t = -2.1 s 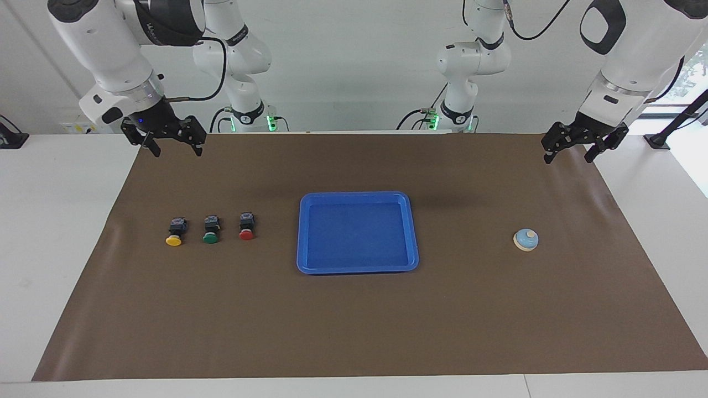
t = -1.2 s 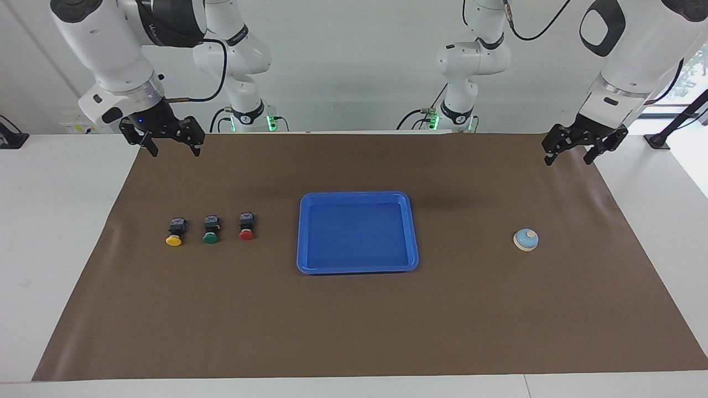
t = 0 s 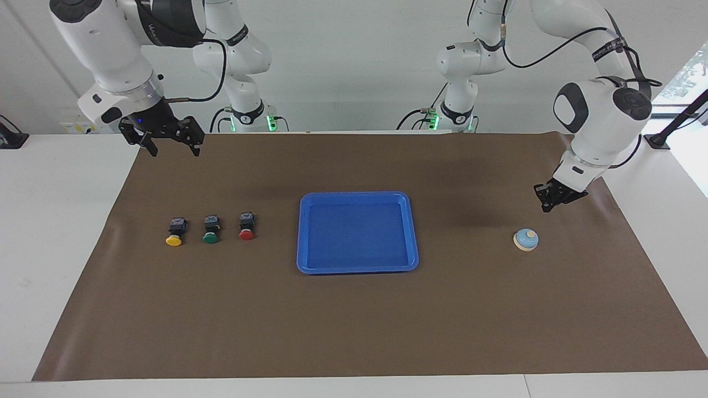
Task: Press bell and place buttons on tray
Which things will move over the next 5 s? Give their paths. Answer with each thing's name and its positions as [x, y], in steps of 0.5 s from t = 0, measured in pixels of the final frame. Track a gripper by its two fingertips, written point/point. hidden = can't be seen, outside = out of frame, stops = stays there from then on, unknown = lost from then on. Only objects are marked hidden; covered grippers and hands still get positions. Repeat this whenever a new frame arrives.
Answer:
robot's left gripper: [548, 209]/[548, 209] [542, 219]/[543, 219] [538, 231]/[539, 231] [534, 235]/[535, 235] [534, 233]/[535, 233] [545, 188]/[570, 188] [540, 155]/[575, 155] [535, 154]/[571, 155] stops
robot's right gripper: [156, 153]/[195, 153] [156, 153]/[195, 153] [156, 153]/[195, 153] [156, 153]/[195, 153] [156, 153]/[195, 153] [155, 153]/[195, 153] [155, 153]/[195, 153] [154, 152]/[194, 153] [149, 152]/[188, 153] [143, 179]/[180, 180] [155, 215]/[188, 215]

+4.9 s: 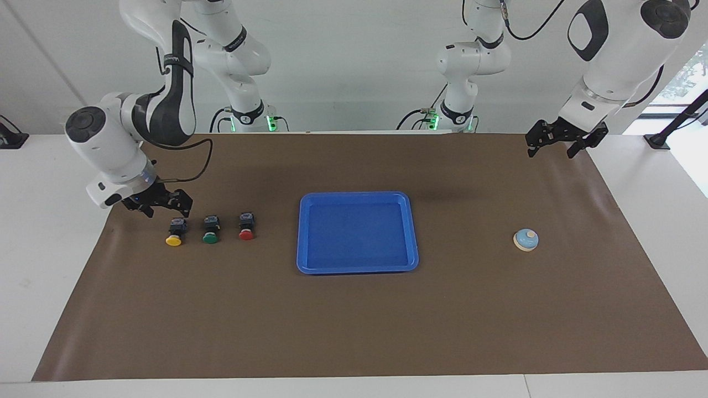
yellow push button: [176, 231] [176, 231] [176, 231] [176, 231] [176, 232] [218, 223] [308, 213] [319, 223] stops
robot's right gripper: [151, 214]/[185, 214] [162, 216]/[193, 215] [156, 221]/[186, 222] [159, 228]/[188, 229] [171, 231]/[184, 231] [212, 221]/[227, 220] [301, 210]/[315, 211] [313, 222]/[326, 223] [313, 225]/[325, 226] [295, 219]/[325, 221] [209, 233]/[242, 231]

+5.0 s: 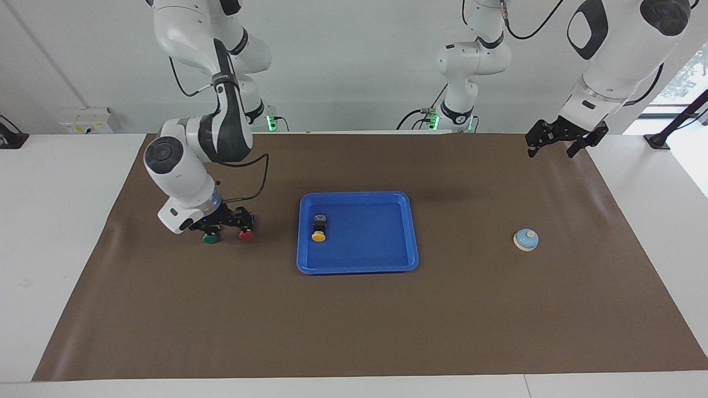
green push button: [211, 229] [211, 229] [208, 230] [207, 230] [208, 230] [260, 223] [332, 214] [347, 224] stops
robot's right gripper: [211, 233]/[244, 230] [205, 230]/[236, 226] [195, 227]/[225, 225] [195, 228]/[224, 226] [206, 230]/[219, 229] [249, 223]/[263, 221] [327, 214]/[341, 213] [341, 225]/[354, 224] [335, 226]/[358, 225] [281, 227]/[315, 226] [230, 226]/[262, 226]

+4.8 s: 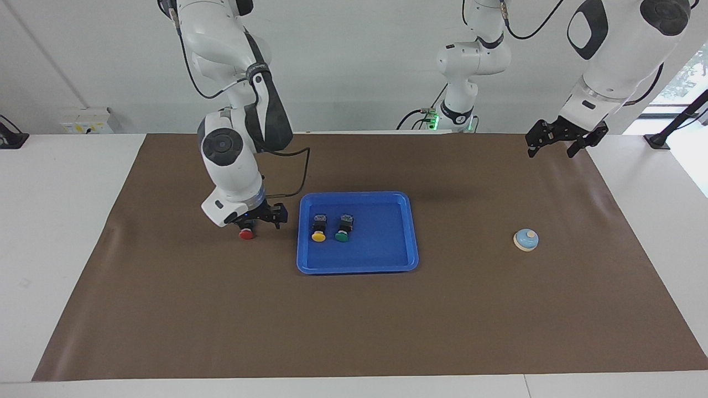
red push button: [247, 226] [247, 226] [247, 226] [248, 226] [258, 226] [302, 222] [360, 216] [368, 218] [371, 221] stops
robot's right gripper: [245, 227]/[278, 227] [227, 227]/[257, 227] [230, 226]/[260, 226] [234, 225]/[259, 225] [244, 230]/[257, 230] [299, 221]/[313, 221] [354, 215]/[367, 217] [362, 214]/[375, 216] [365, 220]/[378, 221] [356, 216]/[383, 219] [324, 208]/[357, 211]

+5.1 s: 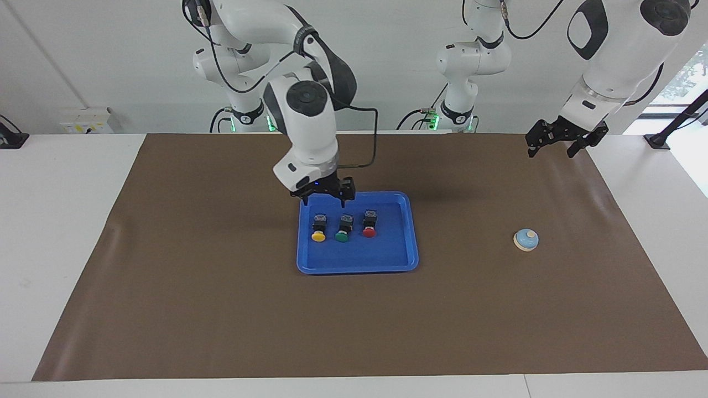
robot's left gripper: [534, 154]/[570, 153] [534, 154]/[570, 153] [534, 154]/[570, 153] [534, 154]/[570, 153] [534, 154]/[569, 153] [546, 170]/[557, 170] [543, 207]/[544, 207] [539, 231]/[539, 231] [534, 234]/[534, 234] [534, 229]/[537, 229] [533, 185]/[562, 183]
robot's right gripper: [307, 203]/[341, 205] [208, 173]/[247, 171] [179, 162]/[219, 162] [159, 162]/[199, 164] stops

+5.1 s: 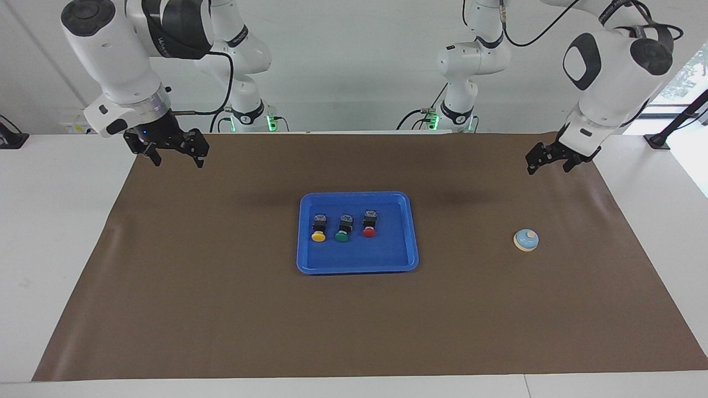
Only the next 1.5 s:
robot's left gripper: [534, 172]/[566, 169] [541, 131]/[575, 128] [543, 135]/[578, 133] [545, 136]/[579, 134]

